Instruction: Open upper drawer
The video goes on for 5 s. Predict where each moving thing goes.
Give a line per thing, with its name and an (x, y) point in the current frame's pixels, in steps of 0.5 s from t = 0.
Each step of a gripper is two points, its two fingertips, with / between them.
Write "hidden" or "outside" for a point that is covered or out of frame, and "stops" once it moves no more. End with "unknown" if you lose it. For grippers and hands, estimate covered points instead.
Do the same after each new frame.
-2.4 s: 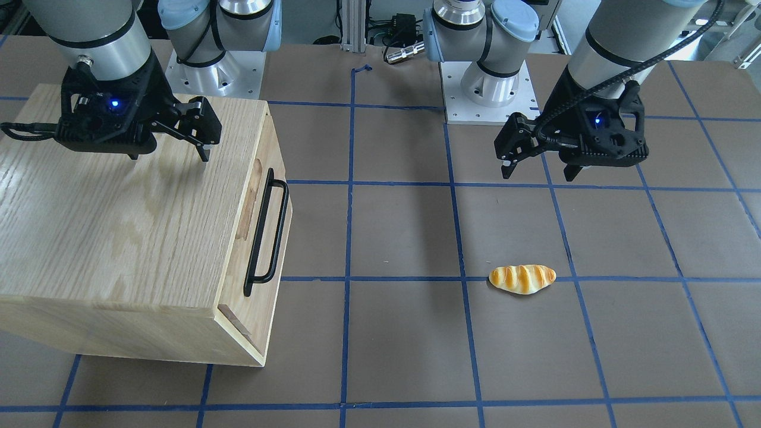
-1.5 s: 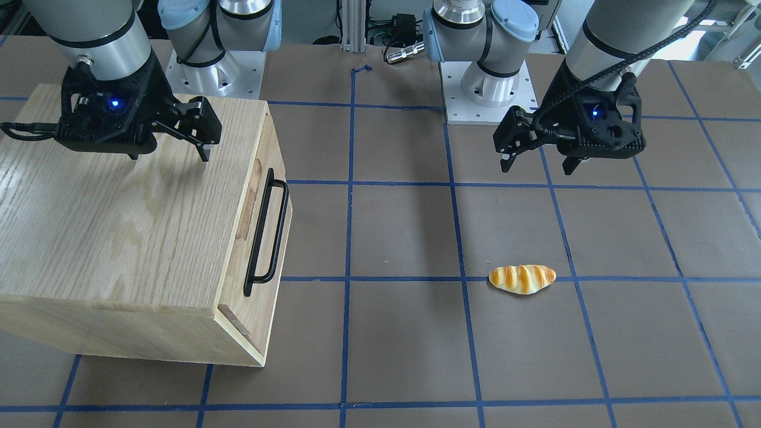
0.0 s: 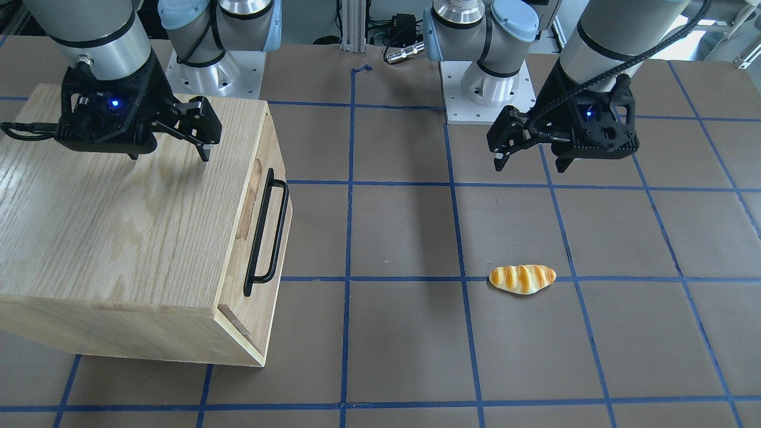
wooden upper drawer with black handle: (158, 224) (158, 224) (158, 224) (158, 224) (158, 224) (158, 224) (158, 224) (158, 224) (160, 224) (165, 224) (174, 224)
robot's left gripper: (557, 163)/(501, 163) (521, 181)/(465, 181) (458, 205)/(401, 203) (393, 219)/(336, 216) (354, 226)/(296, 220) (336, 231)/(280, 224) (331, 232)/(275, 225) (331, 235)/(276, 227) (331, 237)/(276, 230) (336, 240)/(282, 233) (343, 244)/(289, 236)

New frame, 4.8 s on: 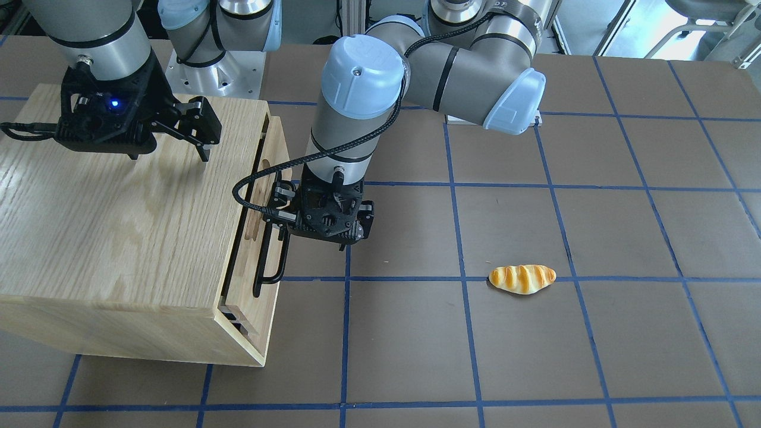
wooden upper drawer with black handle: (168, 224) (182, 224) (196, 224) (209, 225) (221, 225) (234, 226) (246, 226) (257, 227) (264, 227) (270, 227) (273, 227)
robot's left gripper: (341, 243)/(287, 235) (347, 245)/(292, 237) (357, 250)/(302, 243) (376, 256)/(321, 250) (391, 263)/(336, 256) (401, 267)/(345, 259) (411, 271)/(356, 261) (425, 275)/(370, 265) (431, 276)/(376, 265) (439, 277)/(384, 265) (441, 278)/(385, 265)

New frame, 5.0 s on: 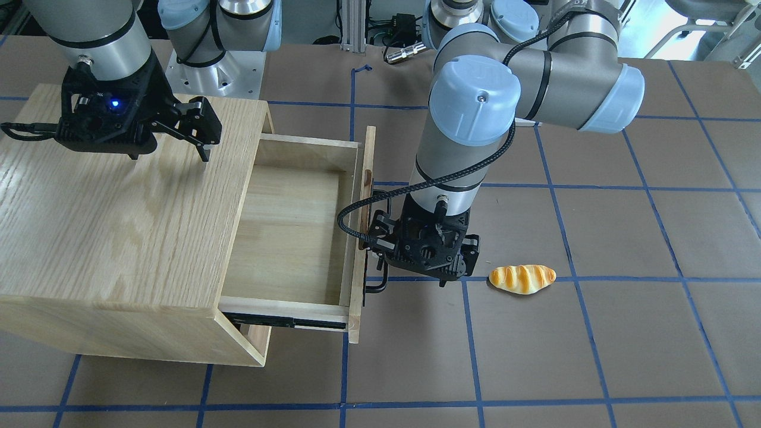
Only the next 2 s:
robot's left gripper: (441, 278)/(386, 264) (450, 257)/(393, 245) (491, 222)/(429, 212) (562, 194)/(500, 193) (587, 173)/(526, 176)

